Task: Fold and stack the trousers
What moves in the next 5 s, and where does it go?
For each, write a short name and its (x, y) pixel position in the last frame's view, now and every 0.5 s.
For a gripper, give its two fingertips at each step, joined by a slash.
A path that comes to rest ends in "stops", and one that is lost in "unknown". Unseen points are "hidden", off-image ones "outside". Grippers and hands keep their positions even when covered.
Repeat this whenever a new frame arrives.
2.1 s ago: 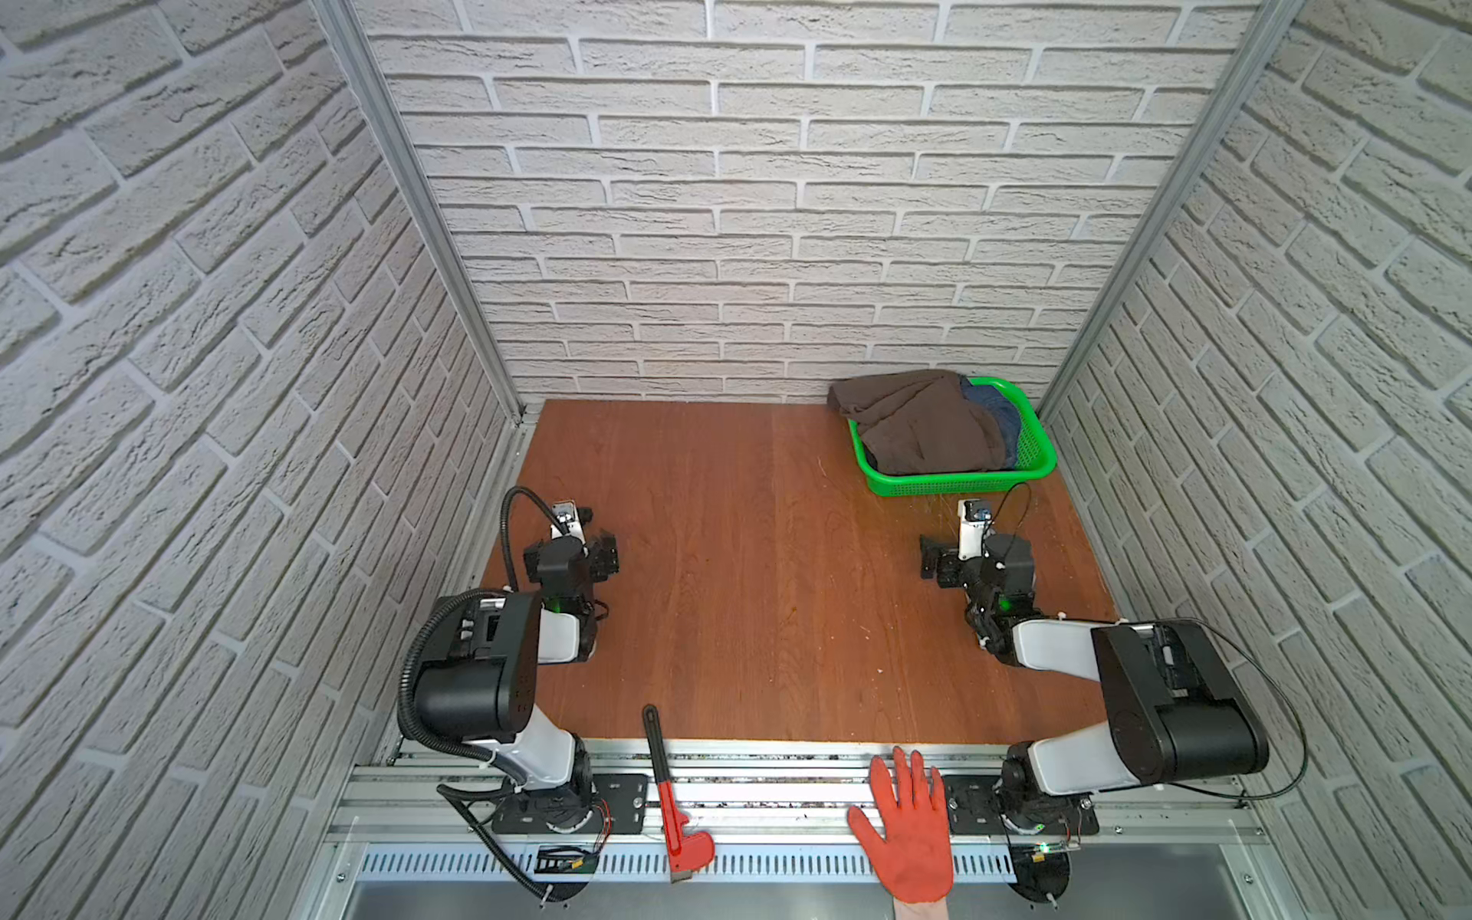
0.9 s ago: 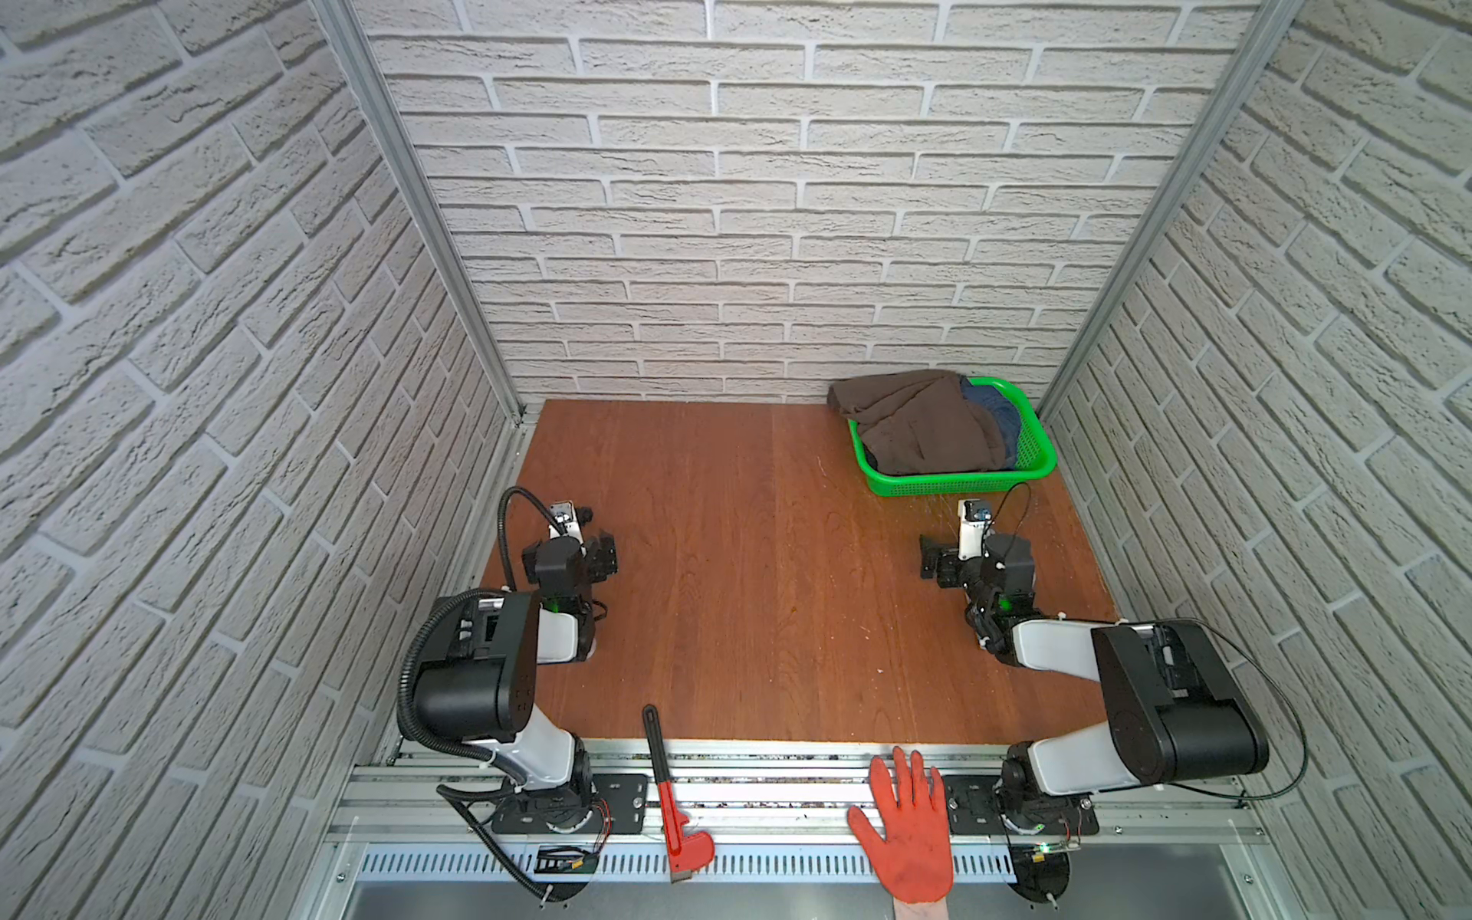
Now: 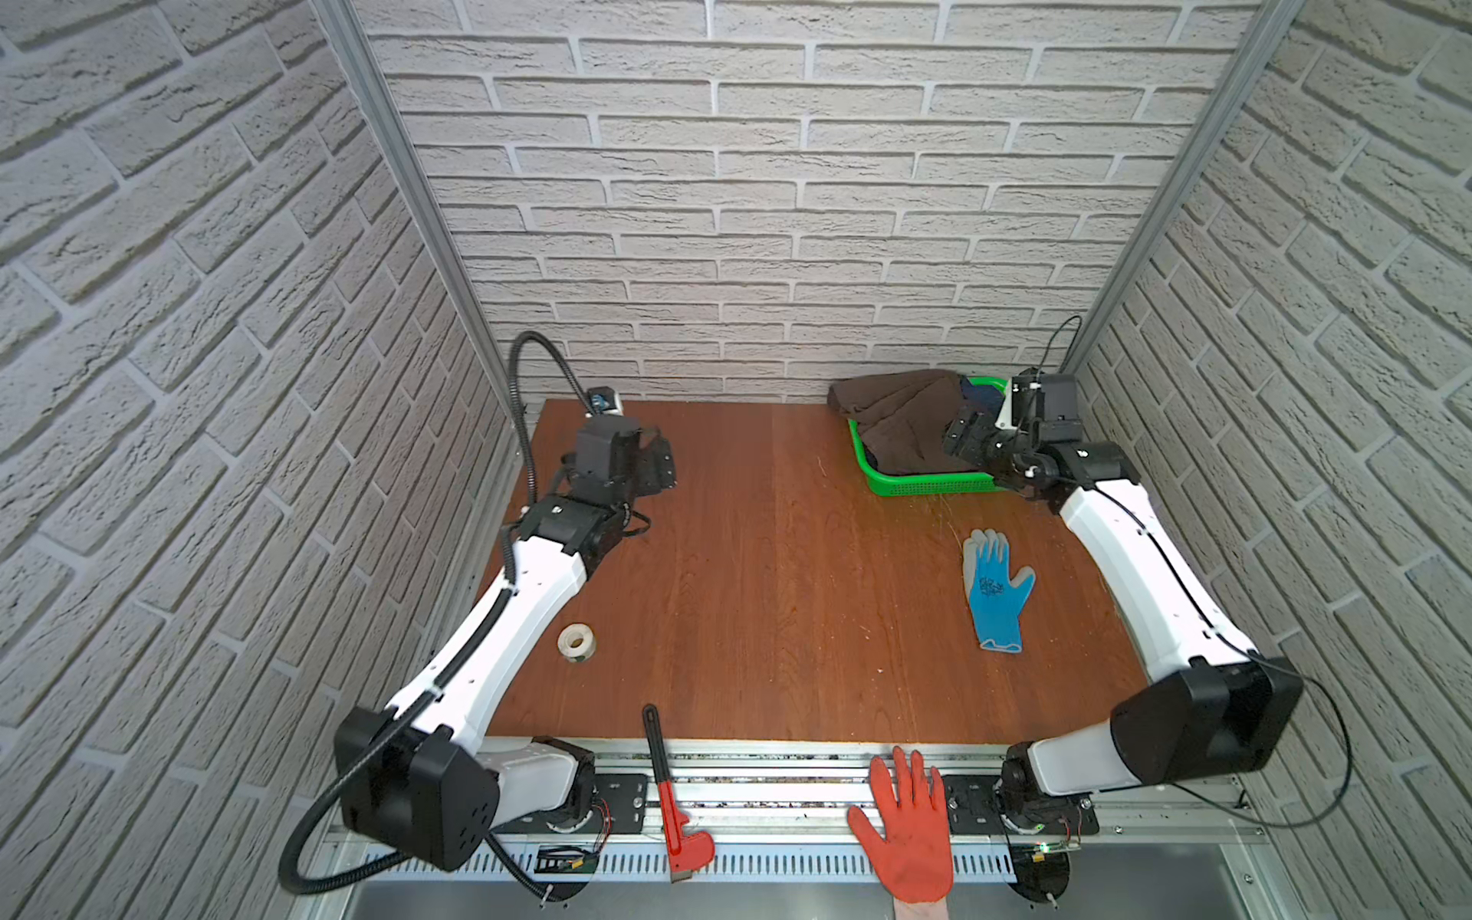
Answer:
brown trousers: (920, 421) (920, 421) (920, 421) (918, 418) (892, 393) (804, 353) (731, 431) (725, 530) stops
left gripper: (626, 442)/(667, 467) (715, 489)/(715, 529) (718, 491)/(718, 531) (719, 491)/(720, 530) (713, 498)/(716, 537) (694, 509)/(704, 546) (672, 520)/(681, 558) (648, 550)/(654, 586) (650, 559)/(655, 596) (633, 560)/(647, 593) (640, 557)/(651, 580)
right gripper: (964, 412)/(950, 446) (898, 416)/(899, 444) (870, 412)/(884, 435) (873, 409)/(881, 421) (870, 339)/(873, 353) (795, 286)/(800, 300) (761, 328)/(768, 340) (807, 477)/(814, 496) (885, 503)/(890, 541) (780, 579)/(787, 616) (747, 573)/(755, 602)

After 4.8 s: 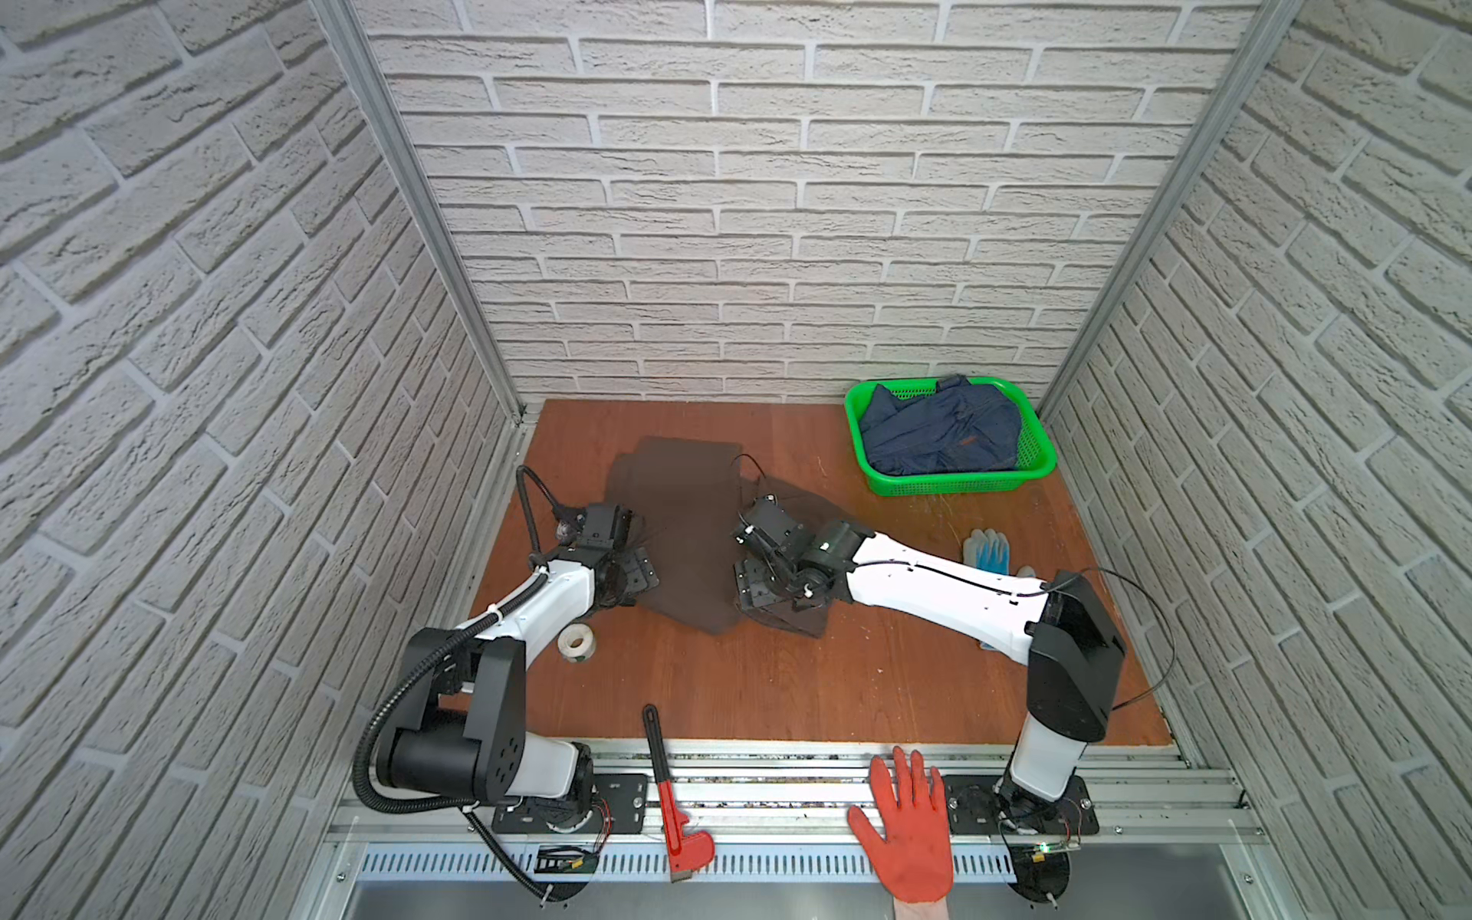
brown trousers: (725, 534) (725, 534) (711, 531) (756, 543) (765, 505) (731, 527) (731, 527) (731, 527) (737, 527) (758, 509) (767, 421)
left gripper: (642, 554)/(655, 584) (637, 561)/(642, 573) (589, 513)/(596, 524) (570, 503)/(574, 514) (584, 472)/(587, 486) (610, 511)/(617, 534) (611, 511)/(618, 535) (612, 516)/(618, 536) (609, 513)/(613, 527) (591, 458)/(596, 472) (569, 358)/(573, 372)
right gripper: (741, 570)/(750, 605) (759, 577)/(766, 596) (844, 520)/(849, 534) (937, 466)/(937, 480) (957, 418)/(956, 435) (947, 472)/(942, 503) (896, 530)/(892, 559) (865, 559)/(862, 581) (875, 546)/(874, 558) (950, 475)/(946, 489) (987, 367)/(983, 381)

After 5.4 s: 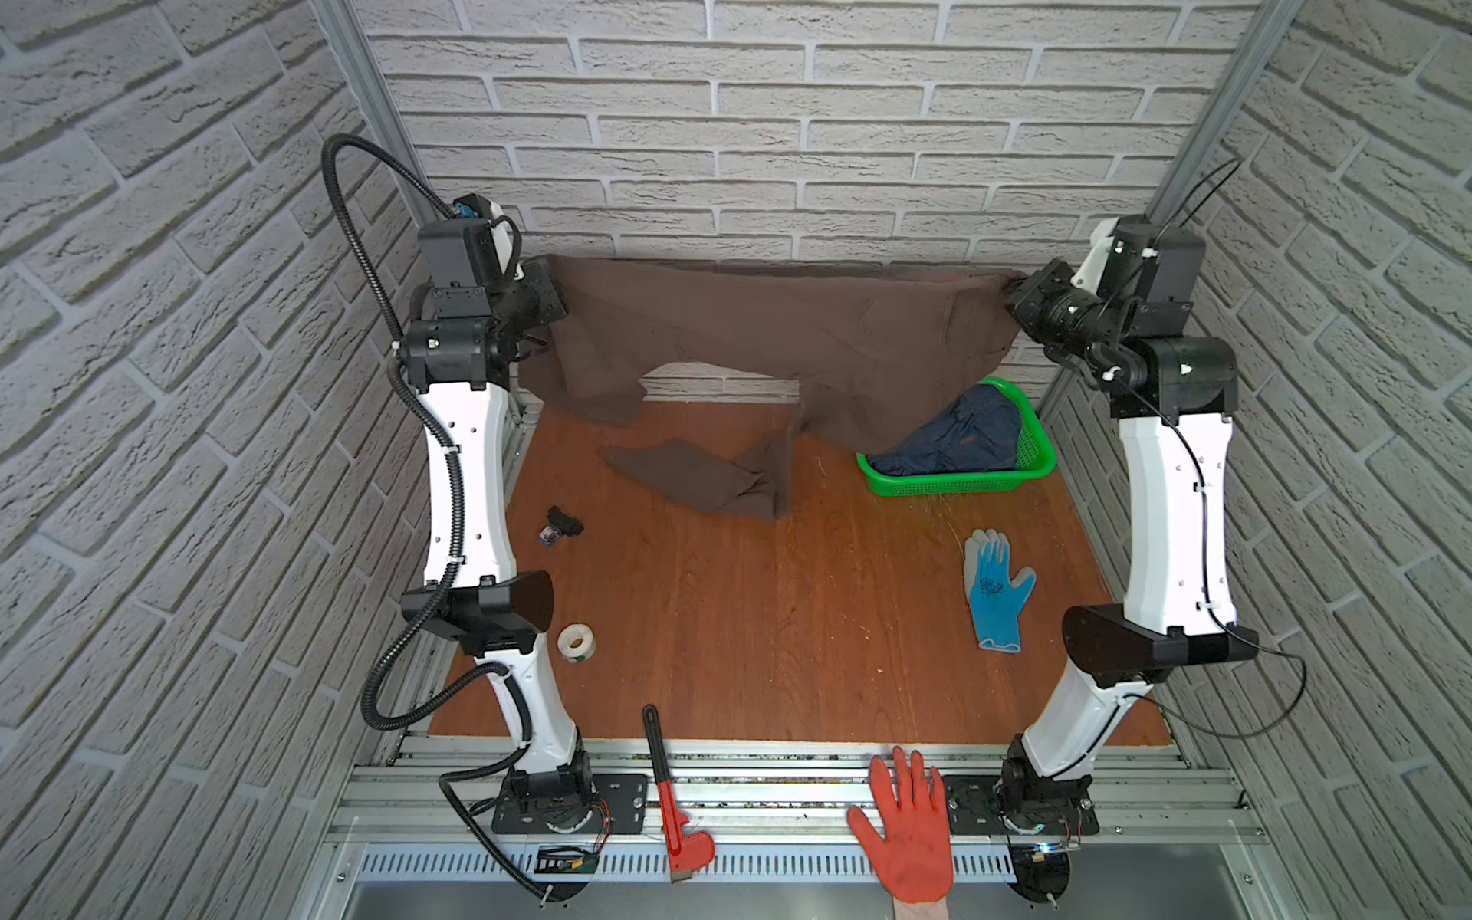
brown trousers: (773, 356) (788, 481) (807, 513) (826, 538) (835, 570) (837, 584) stops
left gripper: (552, 285)/(557, 299) (595, 472)/(597, 485) (614, 570)/(619, 584) (644, 607)/(646, 621) (626, 628)/(630, 642) (628, 557)/(639, 584) (595, 517)/(605, 542) (584, 509)/(581, 534) (582, 515)/(573, 534) (578, 517)/(568, 531) (556, 561)/(552, 575)
right gripper: (1014, 287)/(1010, 301) (1004, 470)/(1001, 484) (1005, 561)/(998, 575) (1028, 605)/(1021, 619) (1044, 614)/(1040, 628) (1049, 582)/(1035, 609) (987, 587)/(982, 611) (966, 593)/(964, 610) stops

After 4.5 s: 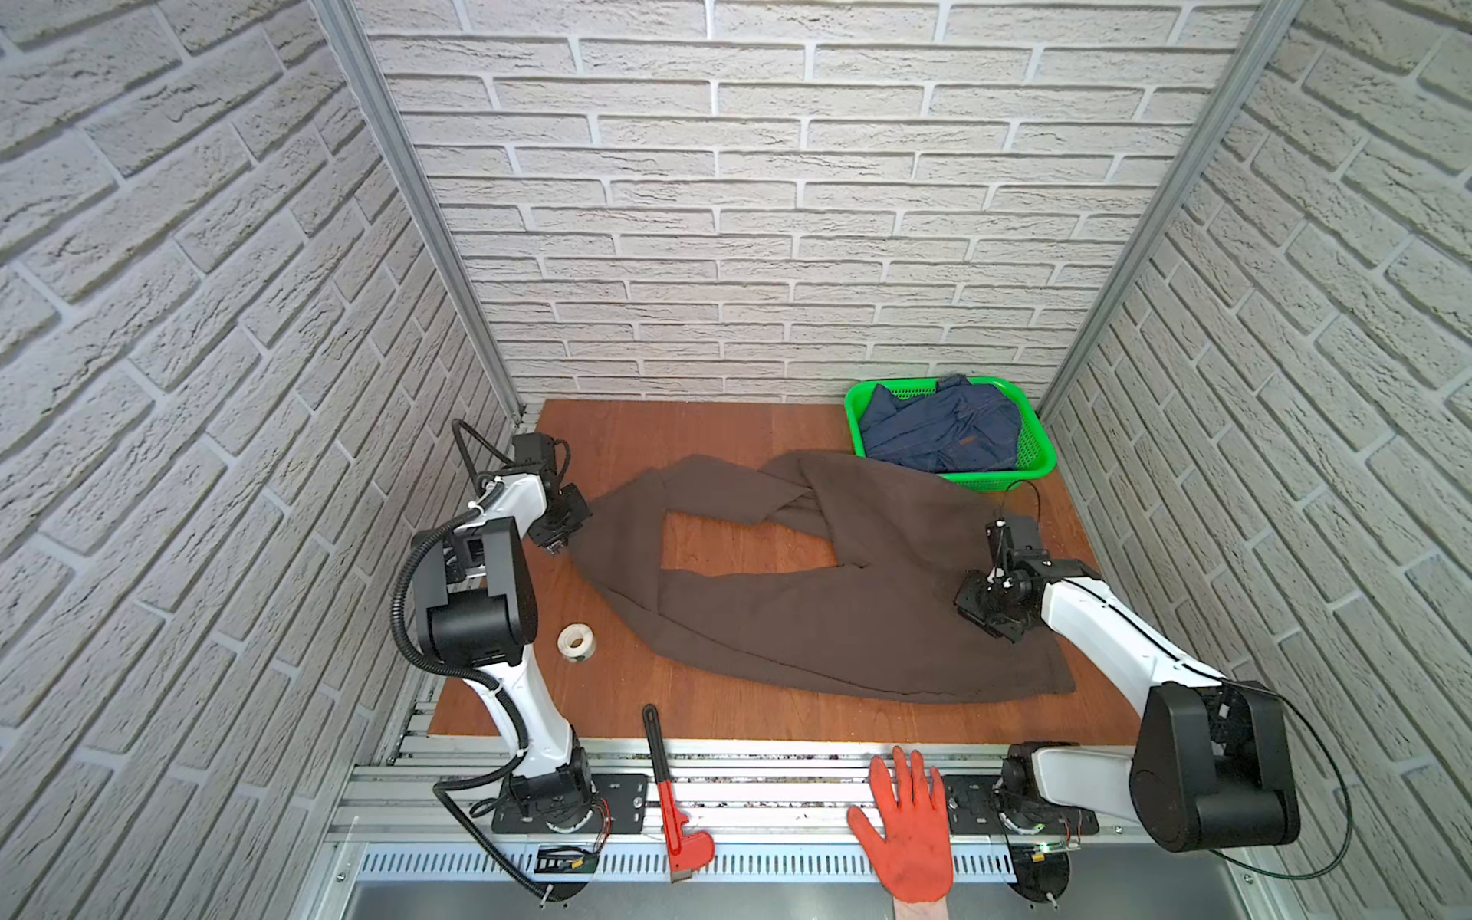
brown trousers: (837, 584) (831, 591) (825, 596) (820, 596) (817, 596) (814, 596) (811, 596) (801, 597) stops
left gripper: (577, 517)/(568, 531) (555, 564)/(551, 578) (535, 603)/(536, 617) (516, 606)/(518, 620) (517, 602)/(518, 616) (520, 603)/(518, 617) (520, 604)/(515, 618) (520, 588)/(511, 603) (527, 567)/(510, 583) (584, 505)/(576, 530) (686, 465)/(690, 500)
right gripper: (966, 593)/(964, 607) (966, 593)/(964, 607) (969, 595)/(966, 609) (976, 601)/(971, 615) (974, 601)/(970, 615) (966, 600)/(962, 614) (957, 598)/(952, 612) (957, 592)/(952, 607) (960, 580)/(954, 597) (965, 548)/(957, 570) (962, 524)/(953, 547)

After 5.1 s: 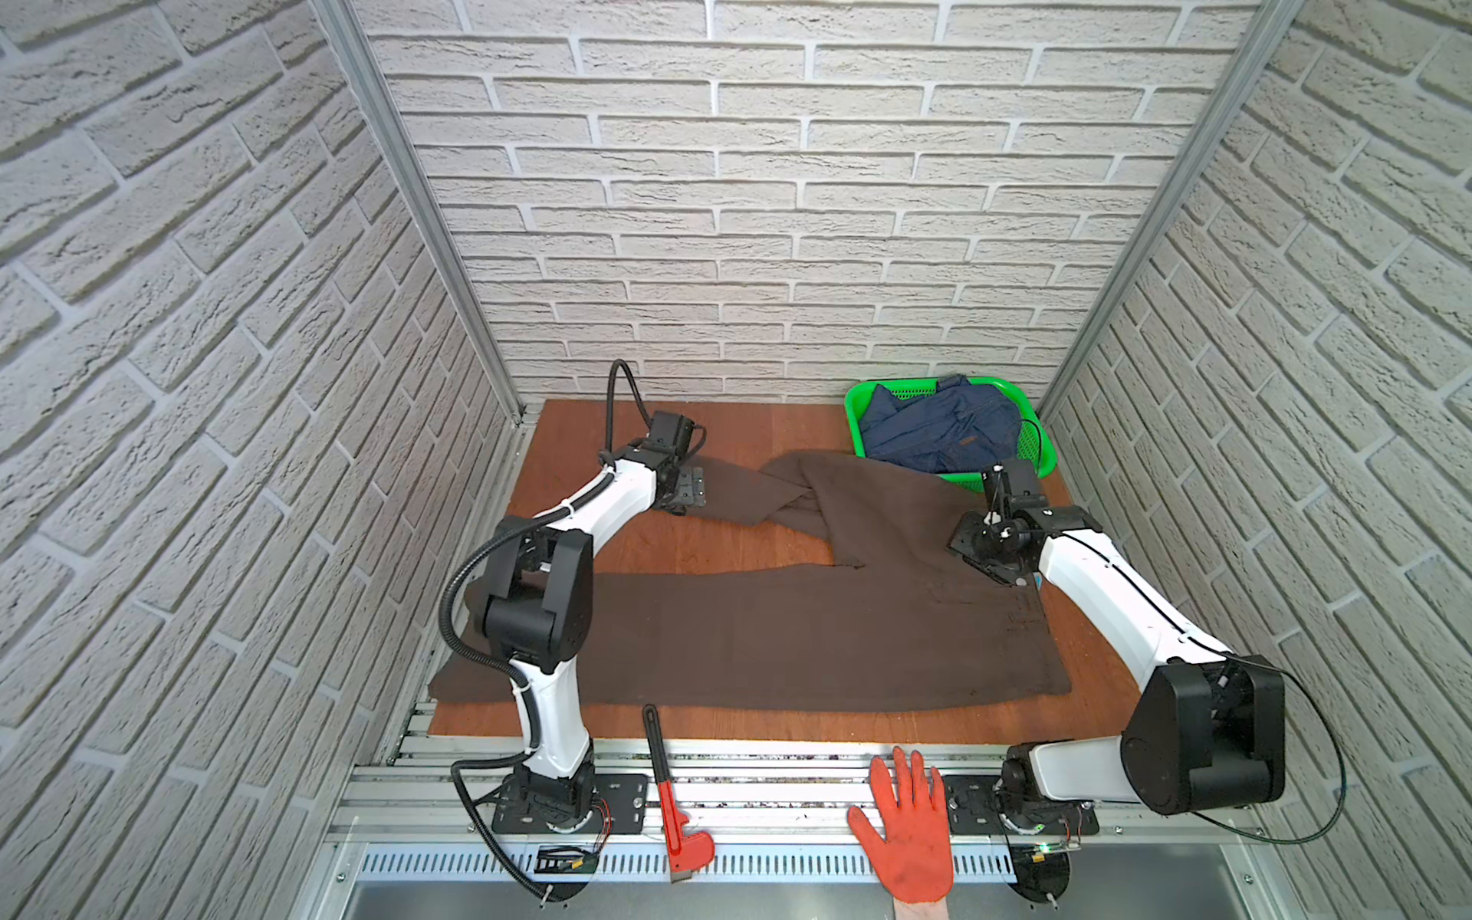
left gripper: (699, 469)/(702, 504) (708, 488)/(706, 520) (665, 483)/(660, 513) (667, 488)/(662, 501) (623, 466)/(623, 479) (579, 456)/(580, 470) (557, 454)/(553, 468) (564, 451)/(550, 464) (570, 449)/(547, 460) (605, 455)/(575, 460) (667, 517)/(628, 517)
right gripper: (961, 524)/(952, 547) (957, 531)/(948, 552) (954, 538)/(948, 557) (954, 538)/(948, 557) (958, 535)/(951, 553) (962, 536)/(955, 554) (966, 538)/(959, 556) (966, 536)/(959, 555) (966, 534)/(959, 554) (971, 520)/(994, 547) (957, 490)/(982, 517)

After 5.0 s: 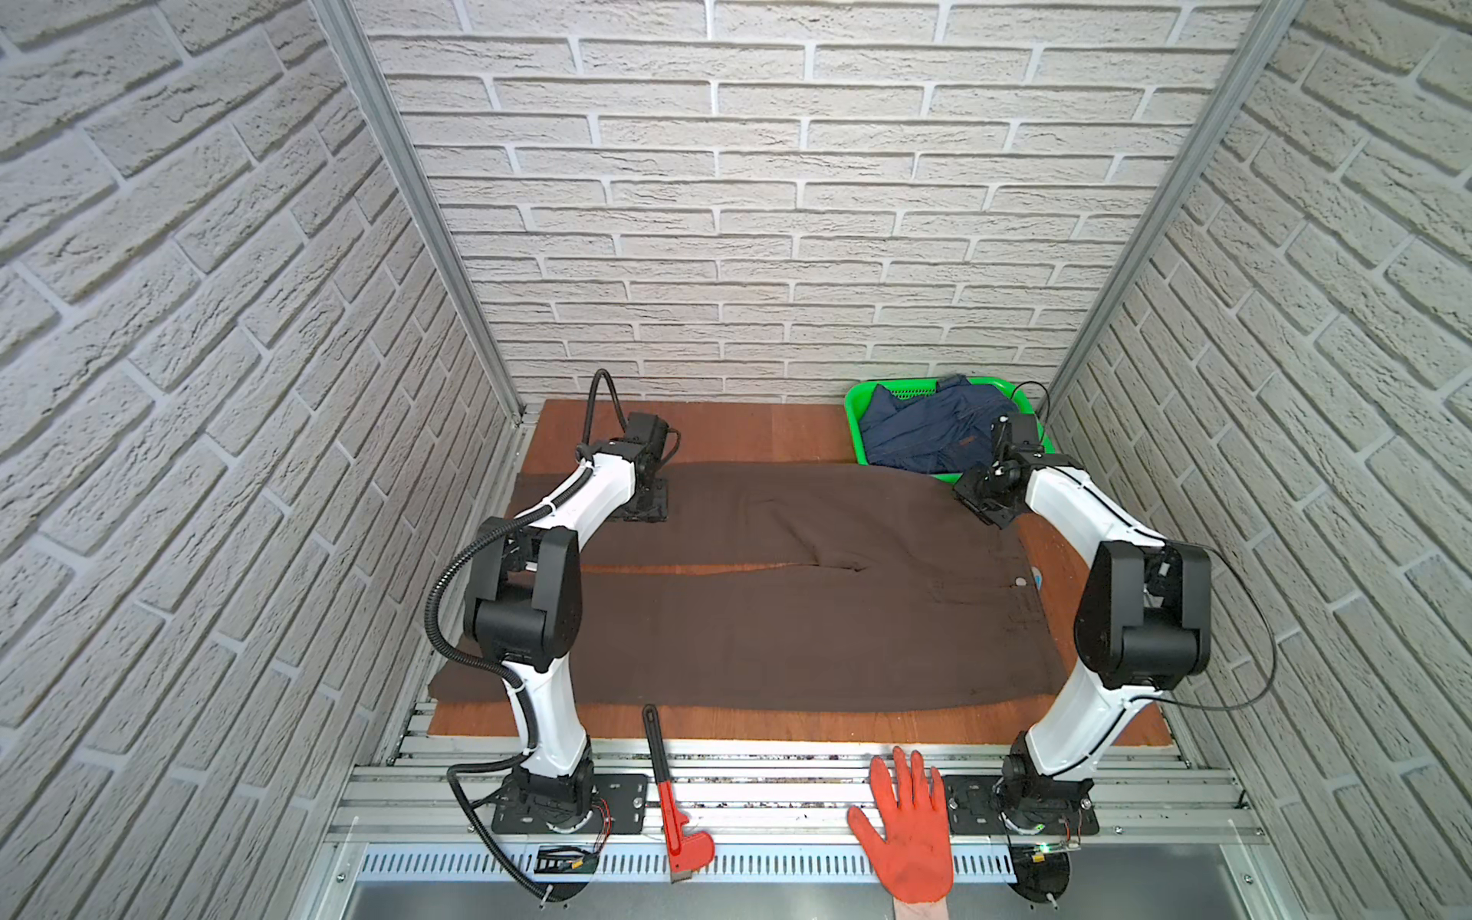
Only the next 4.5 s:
left gripper: (667, 517)/(628, 517) (662, 524)/(623, 524) (667, 527)/(628, 529) (665, 529)/(626, 531) (663, 529)/(626, 535) (662, 529)/(626, 538) (653, 526)/(620, 537) (621, 513)/(592, 532) (585, 487)/(563, 515) (555, 477)/(533, 507)
right gripper: (957, 490)/(982, 517) (943, 474)/(968, 501) (938, 478)/(966, 506) (994, 490)/(1023, 522) (994, 495)/(1017, 520) (994, 500)/(1011, 517) (1001, 502)/(1012, 514) (1023, 494)/(1033, 507) (1015, 490)/(1032, 513) (1005, 490)/(1027, 519)

